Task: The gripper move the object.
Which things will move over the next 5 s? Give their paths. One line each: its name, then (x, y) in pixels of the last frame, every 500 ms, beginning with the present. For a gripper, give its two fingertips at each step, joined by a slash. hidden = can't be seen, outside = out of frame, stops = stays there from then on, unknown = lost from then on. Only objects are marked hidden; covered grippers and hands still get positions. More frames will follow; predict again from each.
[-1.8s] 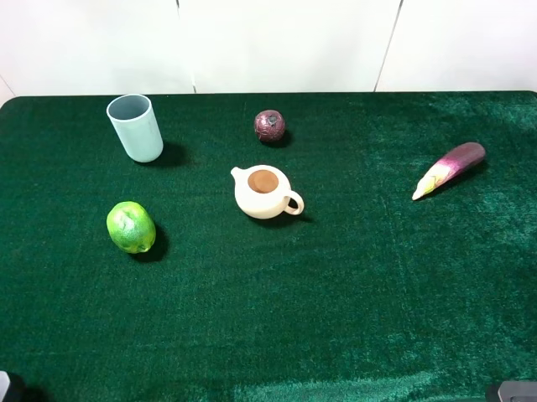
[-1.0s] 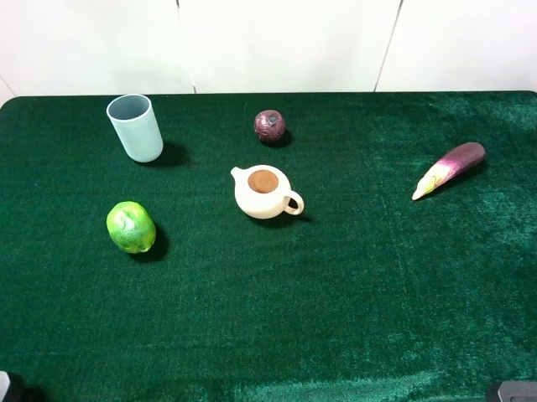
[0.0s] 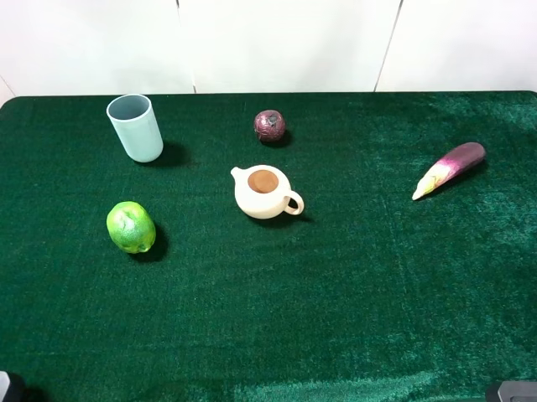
black robot gripper: outside outside outside (504, 66)/(535, 96) (472, 96)/(535, 126) (456, 117)/(522, 147) (443, 129)/(505, 156) (429, 147)/(486, 173) (427, 159)/(472, 179) (431, 165)/(462, 180) (433, 168)/(456, 180)

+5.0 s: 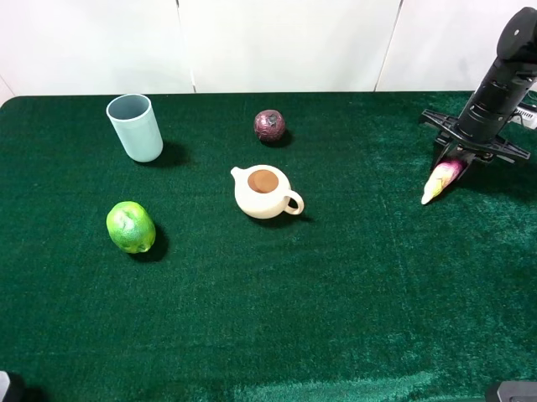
purple and white eggplant: (449, 169) (453, 159) (464, 147) (454, 137) (430, 128) (386, 132) (350, 139) (339, 153) (333, 172) (331, 188) (337, 193)
black robot gripper: (433, 168)/(456, 180) (438, 159)/(462, 170) (446, 149)/(473, 160) (435, 139)/(465, 148) (410, 131)/(443, 137) (367, 133)/(399, 137) (330, 140)/(362, 138) (320, 152)/(350, 149) (314, 172)/(342, 167) (314, 191)/(341, 184) (323, 203)/(347, 193)

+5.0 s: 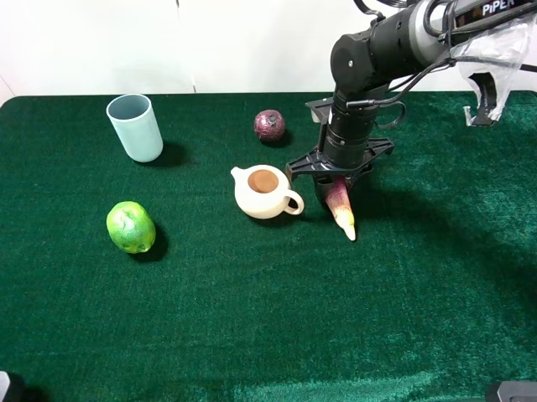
black robot gripper: (323, 203)/(347, 193) (314, 205)/(360, 187) (311, 199)/(364, 180) (313, 186)/(369, 167) (325, 159)/(388, 143) (352, 115)/(430, 104) outside outside outside outside outside

